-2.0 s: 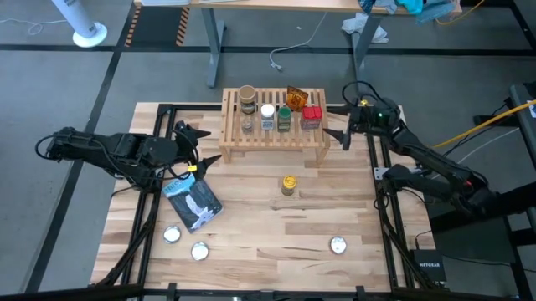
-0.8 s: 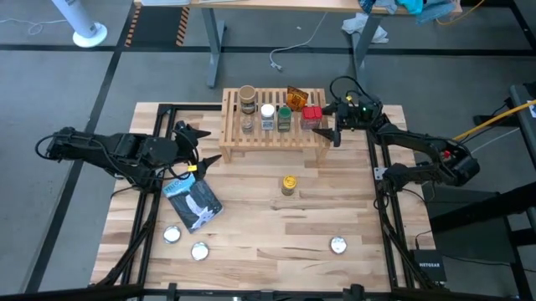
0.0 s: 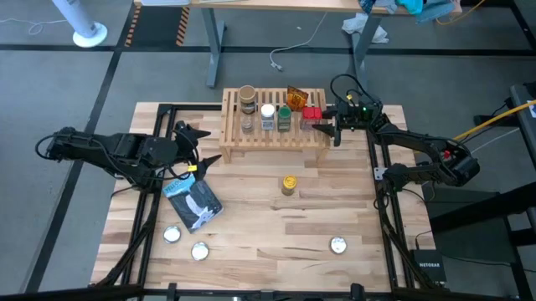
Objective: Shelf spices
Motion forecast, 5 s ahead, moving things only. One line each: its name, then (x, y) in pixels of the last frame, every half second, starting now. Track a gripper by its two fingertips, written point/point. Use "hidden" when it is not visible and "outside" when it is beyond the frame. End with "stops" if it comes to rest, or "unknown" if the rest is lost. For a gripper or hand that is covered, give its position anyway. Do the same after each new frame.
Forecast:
red-lidded spice jar: (311, 118) (311, 118) (315, 125) (319, 133) (322, 140) (322, 155) (323, 162) (322, 169) (321, 175) (320, 177) (313, 180)
robot's right gripper: (313, 125)/(314, 116) (313, 125)/(314, 117) (315, 124)/(315, 116) (322, 131)/(322, 121) (325, 149)/(326, 139) (323, 164)/(325, 154) (323, 171)/(325, 161) (323, 178)/(325, 168) (323, 183)/(323, 174) (323, 184)/(323, 175) (316, 188)/(315, 178)

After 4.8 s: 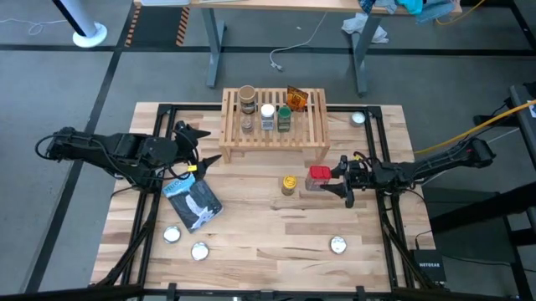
red-lidded spice jar: (318, 178) (303, 185) (285, 191) (268, 196) (254, 198) (249, 202) (248, 205) stops
robot's right gripper: (320, 186)/(319, 176) (305, 194)/(305, 184) (288, 200)/(288, 190) (271, 202)/(272, 192) (257, 204)/(258, 193) (253, 209)/(255, 198) (252, 212)/(254, 202) (251, 216)/(254, 199) (249, 216)/(251, 197) (248, 213)/(248, 192) (257, 202)/(257, 179)

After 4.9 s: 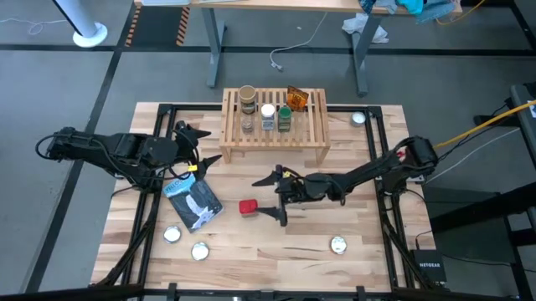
robot's left gripper: (210, 133)/(221, 154) (219, 125)/(232, 144) (218, 105)/(232, 126) (191, 106)/(205, 126) (182, 117)/(195, 136) (191, 122)/(203, 141) (201, 122)/(211, 142) (201, 122)/(211, 142) (201, 123)/(211, 143) (201, 123)/(211, 143) (200, 127)/(210, 147)
robot's right gripper: (253, 207)/(253, 184) (270, 182)/(275, 158) (286, 171)/(293, 148) (303, 161)/(312, 139) (311, 154)/(322, 134) (318, 148)/(329, 130) (315, 140)/(327, 122) (311, 120)/(323, 104) (305, 111)/(317, 96) (307, 107)/(318, 92) (301, 108)/(310, 93)

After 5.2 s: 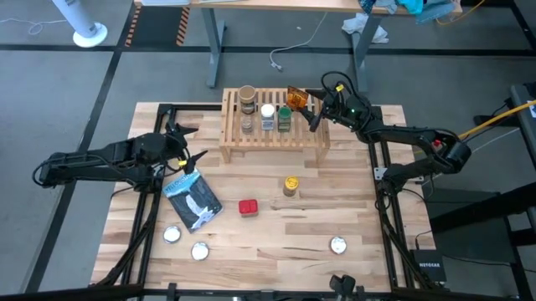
orange spice pouch: (296, 100) (296, 100) (297, 100) (298, 99) (299, 98) (305, 100) (315, 109) (321, 139) (324, 161) (324, 176) (321, 184)
robot's right gripper: (297, 106)/(306, 90) (295, 104)/(304, 88) (293, 106)/(301, 93) (296, 102)/(299, 97) (297, 100)/(299, 98) (305, 96)/(306, 94) (315, 111)/(316, 109) (321, 141)/(322, 139) (323, 163)/(324, 162) (323, 178)/(324, 176) (318, 188)/(319, 186)

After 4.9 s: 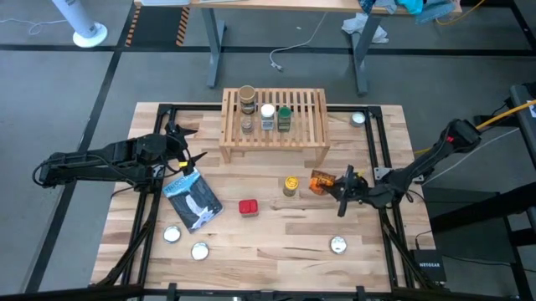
orange spice pouch: (322, 183) (319, 189) (316, 194) (316, 196) (315, 198) (315, 201) (314, 205) stops
robot's right gripper: (320, 185)/(321, 183) (314, 193)/(315, 189) (312, 198)/(316, 186) (310, 200)/(314, 187) (309, 201)/(312, 191) (307, 202)/(310, 193) (307, 203)/(309, 193) (307, 202)/(309, 192) (317, 179)/(321, 170) (320, 176)/(324, 167) (321, 175)/(324, 166)

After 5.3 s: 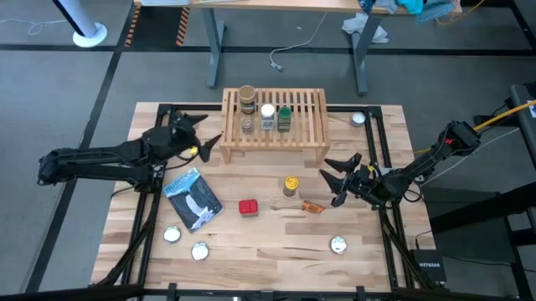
robot's left gripper: (208, 115)/(222, 134) (213, 100)/(225, 118) (213, 92)/(221, 111) (223, 86)/(228, 103) (232, 84)/(235, 101) (234, 85)/(236, 103) (236, 88)/(238, 106) (243, 89)/(244, 107) (249, 92)/(250, 109) stops
robot's right gripper: (319, 169)/(324, 160) (315, 162)/(320, 153) (314, 162)/(320, 153) (313, 166)/(318, 156) (312, 167)/(317, 157) (309, 174)/(314, 163) stops

